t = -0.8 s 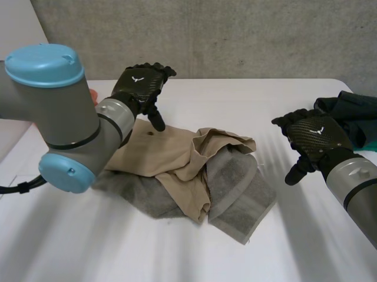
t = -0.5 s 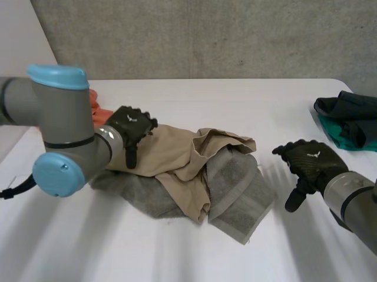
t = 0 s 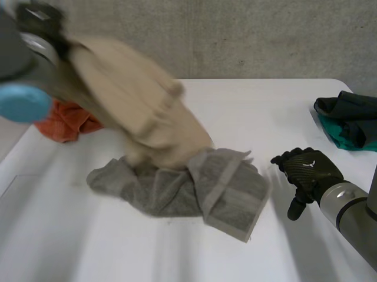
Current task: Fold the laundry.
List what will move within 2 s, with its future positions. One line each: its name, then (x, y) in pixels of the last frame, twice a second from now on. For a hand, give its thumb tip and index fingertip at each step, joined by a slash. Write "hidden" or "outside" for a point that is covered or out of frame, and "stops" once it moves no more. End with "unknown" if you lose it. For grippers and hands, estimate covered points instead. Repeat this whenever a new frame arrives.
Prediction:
tan garment: (135, 109) (103, 111) (77, 113) stops
gray towel: (188, 187) (187, 185) (185, 184) (196, 176) (206, 167)
left black-gloved robot hand: (62, 61)/(70, 48) (87, 130)/(107, 98) (112, 197)/(139, 152) (112, 170)/(131, 139) (108, 133)/(120, 113)
right black-gloved robot hand: (292, 217)/(273, 162) (280, 209)/(255, 155) (257, 201)/(223, 151) (280, 175)/(257, 142) (318, 150)/(308, 131)

